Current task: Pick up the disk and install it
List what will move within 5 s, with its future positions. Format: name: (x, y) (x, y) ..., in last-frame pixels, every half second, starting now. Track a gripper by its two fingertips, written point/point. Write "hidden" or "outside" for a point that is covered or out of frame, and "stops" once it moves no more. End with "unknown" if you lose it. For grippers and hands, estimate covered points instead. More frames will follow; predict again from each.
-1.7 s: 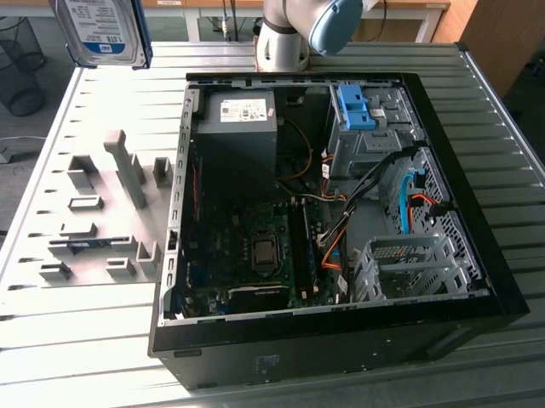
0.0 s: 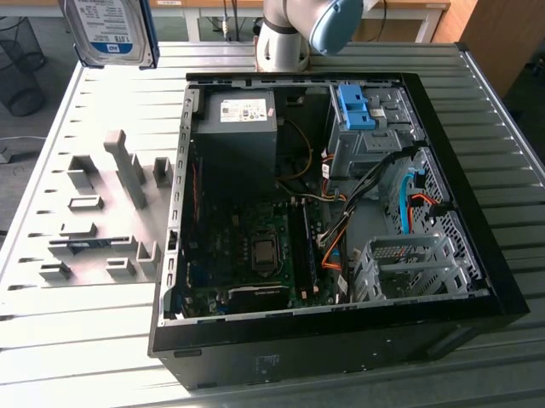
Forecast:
hard disk in blue caddy: (107, 14) (113, 14) (118, 14) (123, 14) (130, 14) (136, 14) (142, 14) (150, 14) (158, 14) stops

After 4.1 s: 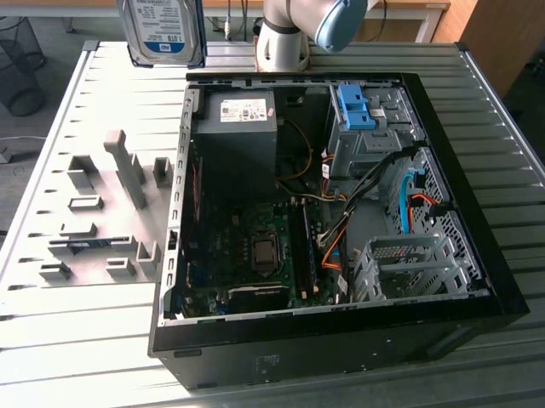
hard disk in blue caddy: (159, 14) (159, 14) (158, 14) (157, 16) (157, 17) (156, 19) (161, 20) (175, 20) (189, 20) (203, 20) (218, 20)

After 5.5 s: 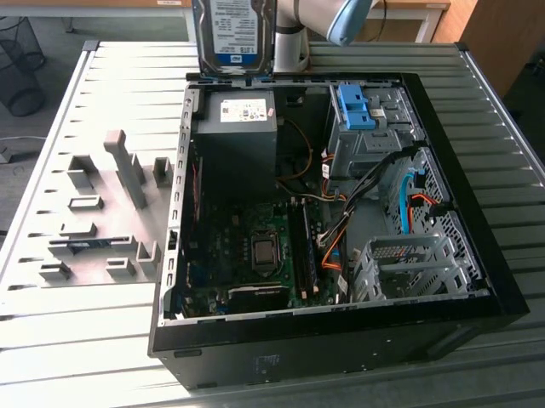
hard disk in blue caddy: (235, 20) (253, 20) (267, 20) (277, 20) stops

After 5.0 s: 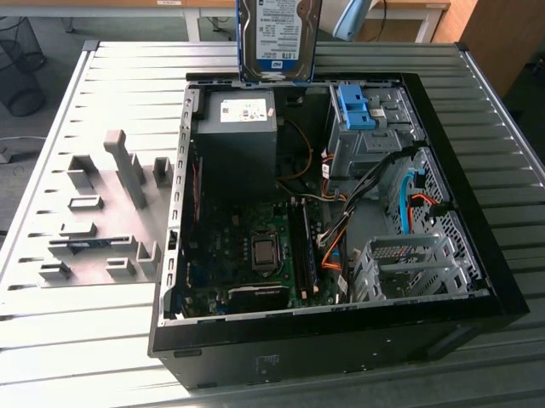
hard disk in blue caddy: (278, 23) (278, 23) (279, 24) (280, 27) (281, 32) (283, 42) (284, 46) (284, 48) stops

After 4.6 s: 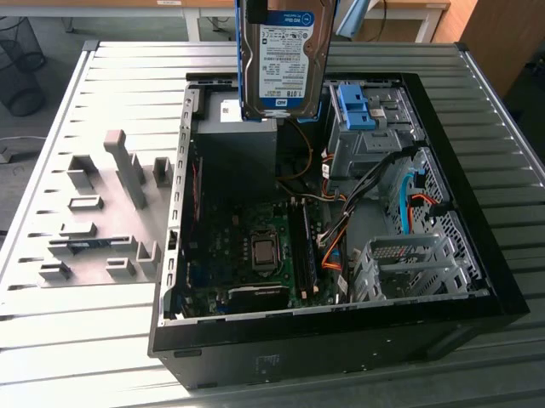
hard disk in blue caddy: (284, 48) (285, 52) (286, 55) (287, 59) (288, 64) (288, 65) (288, 65) (288, 65) (288, 68) (290, 73) (292, 82)
black robot gripper: (256, 22)/(255, 12) (257, 26)/(256, 16) (258, 30)/(257, 20) (258, 36)/(257, 25) (259, 42)/(258, 31) (259, 43)/(258, 32) (259, 43)/(258, 32) (259, 43)/(258, 32) (259, 45)/(258, 34) (260, 52)/(259, 41) (261, 64)/(260, 52)

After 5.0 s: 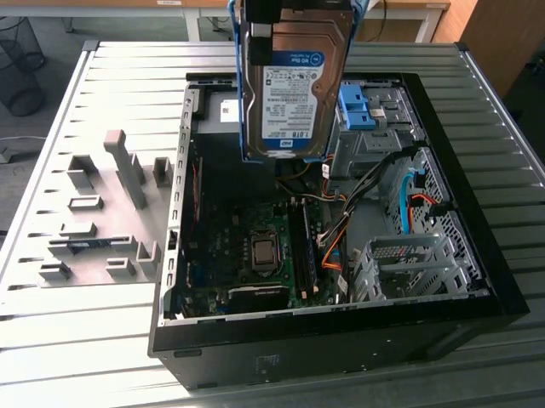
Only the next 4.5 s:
hard disk in blue caddy: (292, 82) (296, 94) (306, 103) (324, 107) (337, 117) (342, 135) (361, 137) (375, 140) (384, 143) (386, 149)
black robot gripper: (261, 64)/(260, 52) (264, 79)/(262, 66) (274, 89)/(272, 76) (294, 93)/(291, 80) (307, 105)/(304, 92) (311, 127)/(307, 111) (333, 129)/(328, 114) (349, 132)/(343, 117) (358, 137)/(352, 122) (360, 144)/(354, 128)

